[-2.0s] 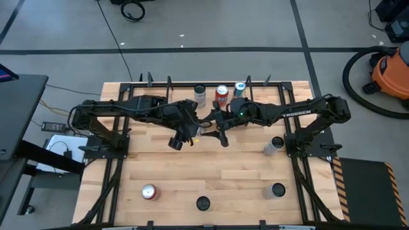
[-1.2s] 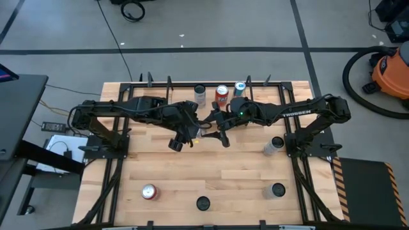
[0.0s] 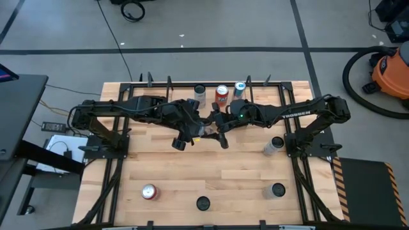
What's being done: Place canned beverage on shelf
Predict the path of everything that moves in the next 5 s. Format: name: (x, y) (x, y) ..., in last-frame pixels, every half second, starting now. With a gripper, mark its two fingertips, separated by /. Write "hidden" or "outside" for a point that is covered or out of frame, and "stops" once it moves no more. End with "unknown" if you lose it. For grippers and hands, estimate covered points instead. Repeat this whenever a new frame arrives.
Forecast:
slim blue and silver can: (204, 129) (206, 129) (206, 126) (211, 120) (222, 107) (225, 108) (225, 110) (225, 112) (225, 113) (227, 112) (228, 111)
robot's left gripper: (203, 120)/(200, 132) (203, 121)/(200, 134) (201, 114)/(198, 130) (192, 107)/(190, 124) (185, 110)/(184, 126) (176, 105)/(176, 121) (171, 102)/(172, 118) stops
robot's right gripper: (201, 138)/(199, 127) (201, 138)/(199, 128) (201, 134)/(200, 124) (210, 124)/(211, 113) (220, 111)/(225, 102) (221, 112)/(226, 104) (221, 116)/(226, 109) (218, 117)/(225, 111) (222, 114)/(230, 109) (225, 114)/(233, 110) (225, 111)/(233, 107)

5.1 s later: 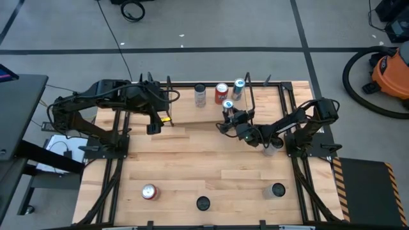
slim blue and silver can: (228, 111) (220, 111) (214, 110) (211, 108) (207, 109) (209, 111) (212, 112) stops
robot's right gripper: (224, 111)/(232, 107) (218, 114)/(225, 109) (209, 112)/(216, 105) (208, 110)/(214, 103) (204, 111)/(211, 104) (203, 112)/(211, 104) (203, 111)/(212, 101) (204, 107)/(213, 96) (206, 105)/(215, 94) (206, 106)/(214, 94) (208, 108)/(213, 94)

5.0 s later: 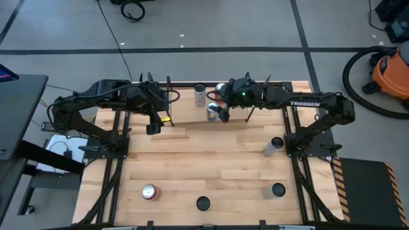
slim blue and silver can: (212, 112) (212, 112) (212, 112) (212, 112) (212, 112) (216, 110) (223, 107) (232, 102) (237, 103) (238, 107) (238, 107)
robot's right gripper: (208, 108)/(213, 94) (209, 111)/(213, 97) (208, 111)/(211, 98) (210, 113)/(214, 100) (209, 114)/(213, 101) (212, 113)/(215, 104) (223, 109)/(226, 100) (228, 104)/(232, 95) (237, 101)/(241, 92) (236, 106)/(241, 98) (237, 106)/(242, 98)

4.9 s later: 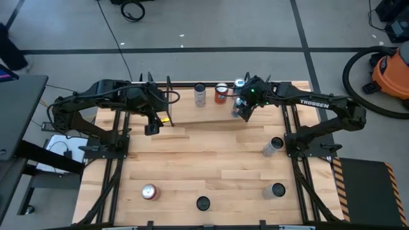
robot's left gripper: (167, 104)/(168, 120) (167, 104)/(168, 120) (167, 104)/(168, 120) (167, 104)/(168, 120) (167, 104)/(168, 120) (167, 104)/(168, 120) (165, 107)/(167, 123) (165, 117)/(167, 132) (164, 123)/(166, 138) (164, 125)/(165, 141) (169, 130)/(169, 145)
robot's right gripper: (237, 106)/(241, 99) (237, 106)/(242, 98) (238, 106)/(243, 97) (238, 106)/(243, 96) (237, 106)/(243, 95) (234, 99)/(240, 86) (235, 108)/(239, 96) (233, 127)/(235, 113) (234, 140)/(235, 125) (236, 153)/(238, 138) (232, 161)/(234, 146)

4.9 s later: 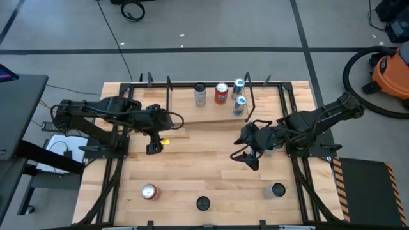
robot's left gripper: (167, 127)/(168, 142) (175, 142)/(174, 158) (188, 161)/(186, 177) (195, 180)/(192, 197) (199, 190)/(195, 207) (203, 194)/(198, 211) (205, 197)/(200, 213) (208, 199)/(202, 215) (210, 199)/(204, 215) (210, 200)/(205, 214) (208, 195)/(203, 208)

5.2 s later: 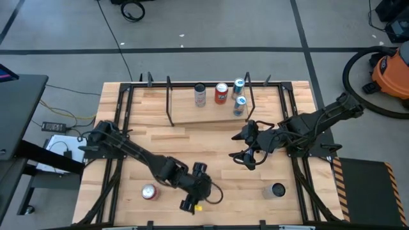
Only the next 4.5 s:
robot's left gripper: (208, 185)/(204, 198) (201, 148)/(202, 161) (189, 118)/(193, 129) (183, 99)/(188, 108) (183, 92)/(189, 101) (183, 91)/(189, 99) (183, 89)/(189, 96) (180, 88)/(187, 95) (180, 87)/(187, 95) (180, 82)/(188, 91)
robot's right gripper: (229, 155)/(232, 140) (228, 159)/(230, 144) (229, 162)/(231, 147) (230, 167)/(231, 151) stops

